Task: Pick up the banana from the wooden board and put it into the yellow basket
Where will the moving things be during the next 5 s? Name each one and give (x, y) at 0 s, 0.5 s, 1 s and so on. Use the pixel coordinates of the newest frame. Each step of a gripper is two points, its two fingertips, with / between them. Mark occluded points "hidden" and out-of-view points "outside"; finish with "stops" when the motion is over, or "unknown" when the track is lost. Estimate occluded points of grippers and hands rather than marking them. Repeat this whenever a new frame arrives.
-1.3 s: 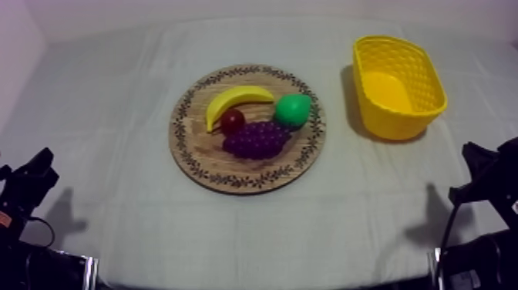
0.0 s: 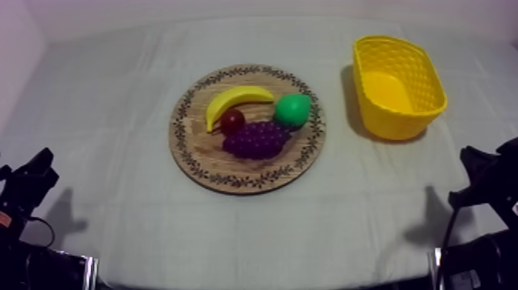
yellow banana: (235, 99) (235, 99) (235, 99) (235, 99) (235, 99) (235, 99) (235, 99) (235, 99) (235, 99) (235, 99) (270, 71)
robot's right gripper: (464, 152)/(465, 152) (476, 123)/(477, 122) (487, 38)/(488, 37) outside outside (279, 30)/(279, 26) (258, 69)/(252, 36) (251, 86)/(243, 39) (240, 97)/(234, 57) (244, 110)/(240, 79) (243, 99)/(241, 85)

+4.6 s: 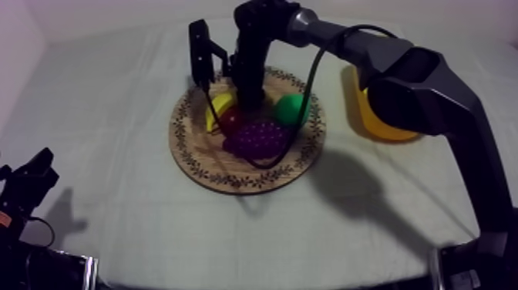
yellow banana: (235, 99) (279, 64) (324, 28) hidden (424, 11) (409, 33) (401, 67) (391, 88) (389, 94) stops
robot's right gripper: (244, 108)/(240, 82) (243, 91)/(241, 78) (268, 52)/(268, 37) outside (418, 7)/(429, 2) (407, 50)/(418, 46) (397, 69)/(419, 63) (406, 51)/(439, 45) (459, 20)/(484, 20) (484, 65)/(494, 63) (472, 128)/(473, 127)

